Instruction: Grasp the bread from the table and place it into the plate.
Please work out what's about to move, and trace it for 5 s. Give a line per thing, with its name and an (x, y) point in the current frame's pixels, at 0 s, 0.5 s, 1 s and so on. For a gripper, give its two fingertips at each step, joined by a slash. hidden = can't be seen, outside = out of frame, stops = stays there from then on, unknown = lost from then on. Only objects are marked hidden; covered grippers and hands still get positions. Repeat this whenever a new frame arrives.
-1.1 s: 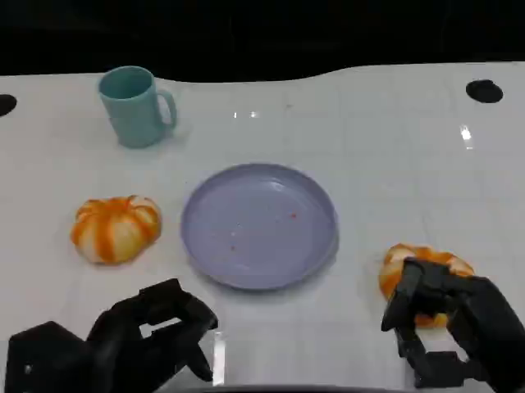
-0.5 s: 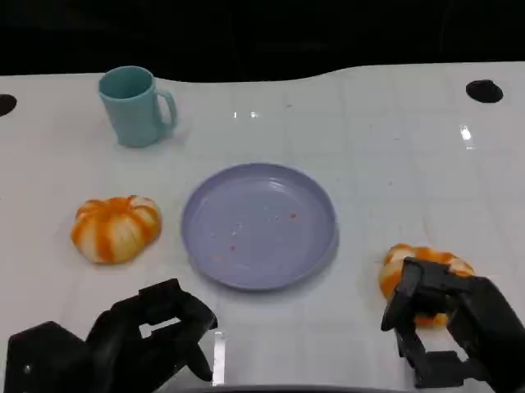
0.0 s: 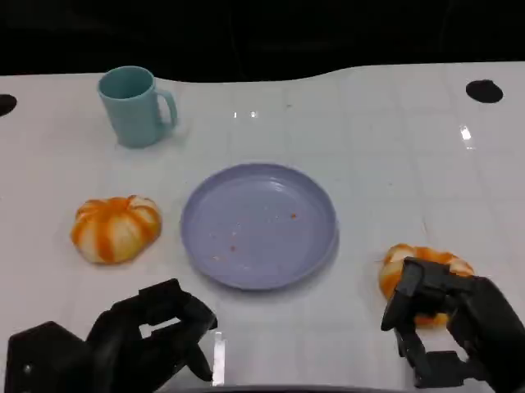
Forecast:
orange striped bread bun: (427, 285) (427, 285) (427, 285) (427, 285) (427, 285) (426, 285) (424, 283) (421, 275) (414, 264) (406, 247) (399, 230)
left gripper: (209, 379)/(216, 324) (209, 379)/(215, 324) (210, 380)/(216, 326) (212, 380)/(219, 327) (215, 381)/(220, 327) (216, 381)/(221, 328) (217, 382)/(223, 328) (218, 381)/(224, 328) (219, 381)/(225, 328) stops
right gripper: (401, 354)/(383, 329) (391, 323)/(362, 273) (421, 331)/(374, 253) (433, 334)/(381, 253) (433, 335)/(385, 260) (429, 335)/(383, 265) (423, 332)/(380, 266) (415, 314)/(377, 252) (402, 292)/(374, 243) (393, 277)/(368, 228) (385, 261)/(363, 213)

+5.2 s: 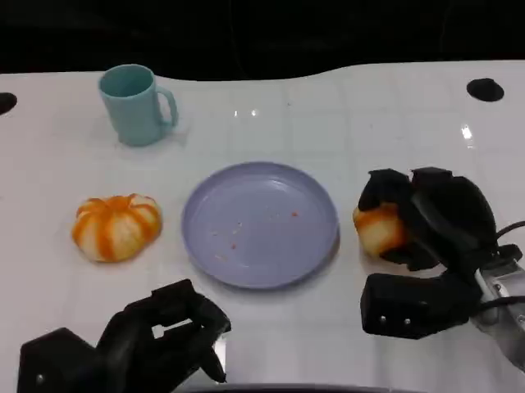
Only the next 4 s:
orange striped bread bun: (396, 223) (357, 188) (290, 195) (263, 224) (240, 246) stops
right gripper: (381, 255)/(361, 207) (344, 228)/(324, 181) (281, 235)/(257, 188) (271, 242)/(246, 179) (271, 251)/(245, 172) (310, 267)/(283, 184) (354, 293)/(331, 244) (409, 338)/(386, 323) (416, 346)/(390, 326)

